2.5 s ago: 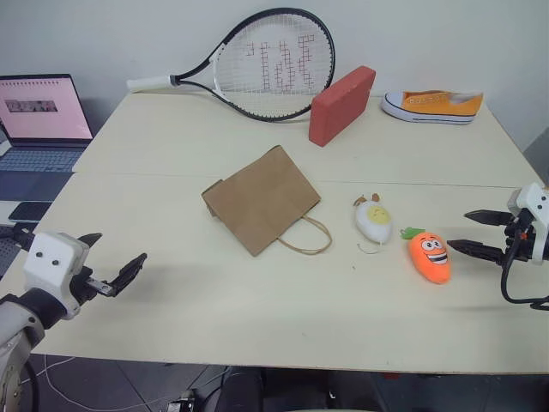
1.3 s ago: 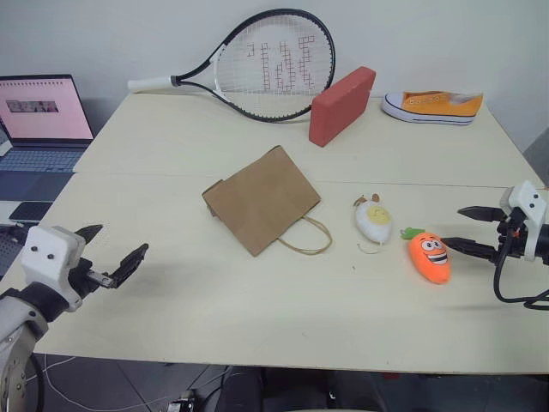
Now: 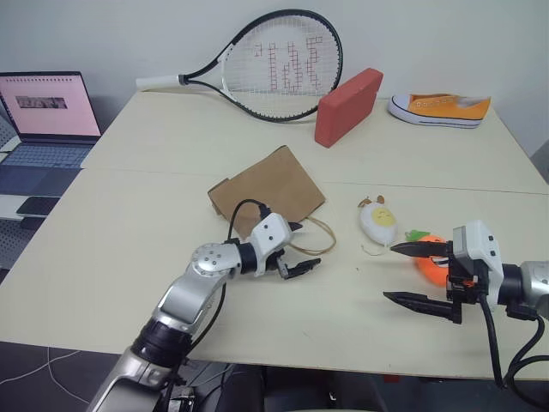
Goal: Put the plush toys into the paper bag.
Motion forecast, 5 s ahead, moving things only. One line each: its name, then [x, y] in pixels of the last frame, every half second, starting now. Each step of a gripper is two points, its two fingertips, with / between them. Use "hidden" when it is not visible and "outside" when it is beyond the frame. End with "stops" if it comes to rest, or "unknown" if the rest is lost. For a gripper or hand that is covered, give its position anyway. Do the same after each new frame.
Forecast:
brown paper bag: [267, 200] [269, 199] [267, 197] [268, 197] [268, 197] [268, 197] [269, 200] [266, 202] [263, 202] [261, 202] [253, 191]
orange carrot plush toy: [432, 257] [435, 259] [435, 259] [435, 259] [435, 259] [435, 259] [434, 259] [432, 257] [429, 257] [426, 256] [421, 254]
left gripper: [303, 226]/[321, 260] [318, 229]/[328, 249] [318, 239]/[320, 242] [310, 226]/[311, 230] [319, 229]/[323, 240] [328, 239]/[330, 242] [330, 228]/[332, 232] [320, 209]/[322, 213] [315, 199]/[316, 203] [309, 190]/[311, 193] [280, 106]/[282, 110]
right gripper: [390, 248]/[383, 294] [387, 257]/[377, 302] [384, 255]/[372, 298] [377, 247]/[363, 288] [376, 249]/[361, 289] [374, 250]/[359, 290] [359, 249]/[349, 274] [314, 239]/[313, 242] [295, 229]/[294, 232] [276, 220]/[274, 222] [276, 224]/[273, 227]

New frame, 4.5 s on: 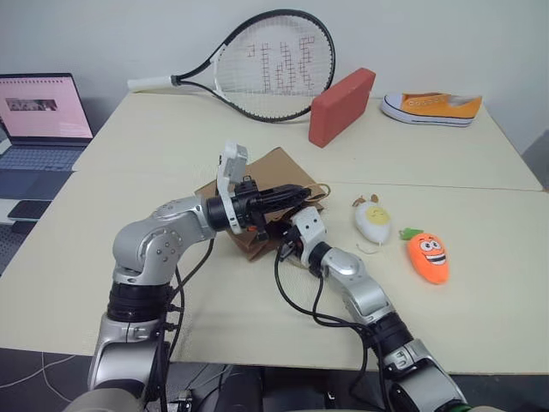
brown paper bag: [261, 202] [253, 191] [255, 190] [256, 197] [258, 197] [262, 194] [261, 196] [262, 197] stops
white egg plush toy: [372, 221] [368, 220] [368, 220] [368, 220] [368, 220] [371, 220] [368, 219] [372, 214] [360, 206] [312, 218] [291, 210]
left gripper: [309, 190]/[311, 193] [280, 106]/[282, 110] [280, 94]/[282, 99] [293, 136]/[295, 140] [298, 142]/[300, 147] [307, 154]/[309, 157] [306, 167]/[308, 171] [305, 174]/[307, 177] [304, 174]/[305, 177] [307, 173]/[309, 177] [311, 178]/[313, 181]
right gripper: [276, 220]/[274, 222] [276, 224]/[273, 227] [275, 224]/[272, 227] [275, 224]/[272, 227] [286, 227]/[281, 229] [319, 200]/[293, 230] [387, 215]/[359, 237] [380, 218]/[362, 231] [370, 213]/[365, 218] [323, 221]/[318, 227] [298, 211]/[292, 216]

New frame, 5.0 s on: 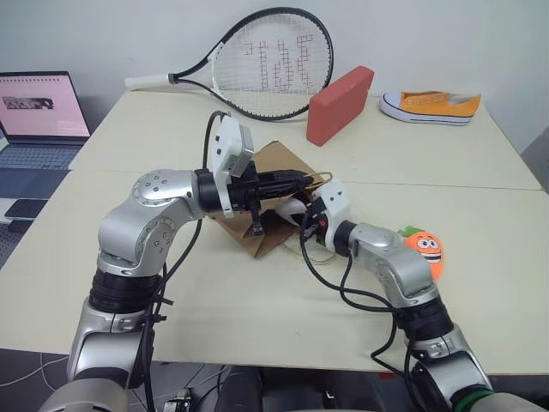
white egg plush toy: [291, 210] [273, 206] [271, 207] [274, 212] [277, 207] [277, 206] [277, 204] [277, 204] [278, 206] stops
orange carrot plush toy: [423, 253] [422, 253] [422, 253] [424, 255] [424, 255] [420, 248] [416, 242] [378, 234] [304, 228] [284, 211] [267, 211]
left gripper: [311, 178]/[313, 181] [315, 181]/[317, 185] [315, 181]/[317, 185] [315, 177]/[317, 180] [314, 168]/[316, 172] [311, 164]/[313, 167] [308, 159]/[310, 162] [306, 157]/[308, 160] [306, 161]/[307, 164] [307, 170]/[308, 174] [308, 170]/[310, 174]
right gripper: [298, 211]/[292, 216] [283, 203]/[278, 209] [290, 192]/[267, 214] [320, 197]/[302, 226] [399, 209]/[376, 239] [405, 224]/[389, 245] [411, 240]/[402, 251] [382, 247]/[377, 253] [313, 239]/[307, 245] [290, 216]/[284, 222] [275, 214]/[266, 224]

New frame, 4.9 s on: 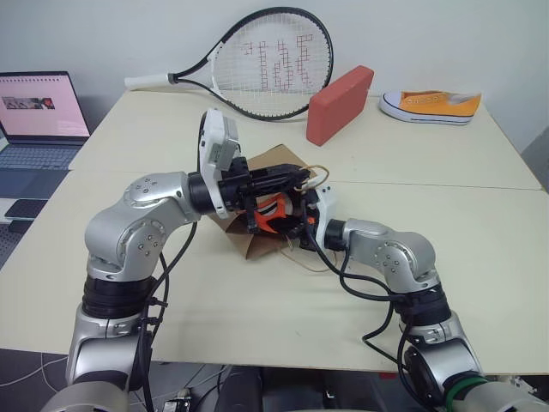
brown paper bag: [266, 202] [265, 206] [265, 209] [267, 207] [266, 207] [268, 202] [286, 189] [315, 189] stops
white egg plush toy: [276, 209] [275, 212] [275, 215] [276, 213] [276, 213] [279, 209] [300, 197] [321, 201] hidden hidden hidden
orange carrot plush toy: [269, 210] [255, 213] [248, 216] [255, 218] [257, 220] [259, 216] [273, 202] [294, 208] stops
left gripper: [308, 171]/[310, 174] [308, 169]/[310, 173] [307, 167]/[309, 171] [310, 167]/[311, 170] [309, 164]/[311, 168] [303, 156]/[305, 160] [288, 124]/[290, 128] [295, 105]/[299, 110] [266, 129]/[278, 142] [238, 154]/[258, 175] [253, 168]/[274, 189]
right gripper: [274, 216]/[267, 223] [278, 207]/[262, 229] [291, 206]/[274, 238] [325, 233]/[312, 267] [335, 238]/[319, 258] [330, 236]/[327, 239] [359, 193]/[357, 196] [384, 158]/[381, 165] [397, 163]/[389, 187] [409, 168]/[398, 209] [389, 197]/[383, 244]

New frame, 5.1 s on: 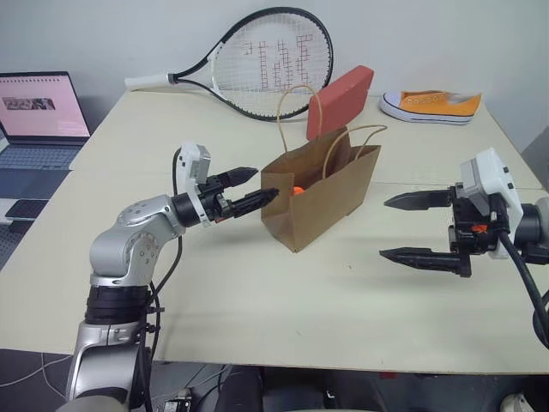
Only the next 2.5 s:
brown paper bag: [318, 190] [320, 190] [322, 191] [324, 191] [326, 194] [345, 225]
left gripper: [258, 170]/[279, 191] [266, 179]/[286, 203] [275, 185]/[298, 211] [282, 185]/[303, 197] [294, 192]/[298, 195] [302, 202]/[305, 205]
right gripper: [383, 203]/[379, 252] [381, 204]/[376, 253] [381, 203]/[376, 251] [377, 198]/[370, 245] [375, 190]/[362, 239] [423, 213]/[411, 266]

